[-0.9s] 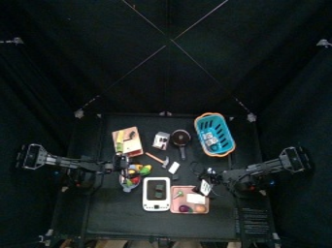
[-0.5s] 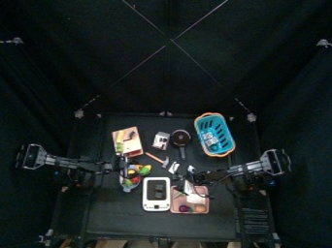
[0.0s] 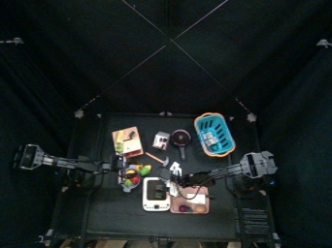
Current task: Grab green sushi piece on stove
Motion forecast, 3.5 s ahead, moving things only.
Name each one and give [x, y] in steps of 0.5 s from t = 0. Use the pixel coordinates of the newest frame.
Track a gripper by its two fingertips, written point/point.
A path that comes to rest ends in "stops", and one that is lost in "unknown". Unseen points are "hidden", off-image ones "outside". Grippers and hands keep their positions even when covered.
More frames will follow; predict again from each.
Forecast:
robot's right gripper: [163, 189]/[165, 178] [160, 190]/[163, 178] [159, 192]/[161, 180] [159, 191]/[162, 180] [158, 192]/[160, 181] [158, 194]/[160, 183] stops

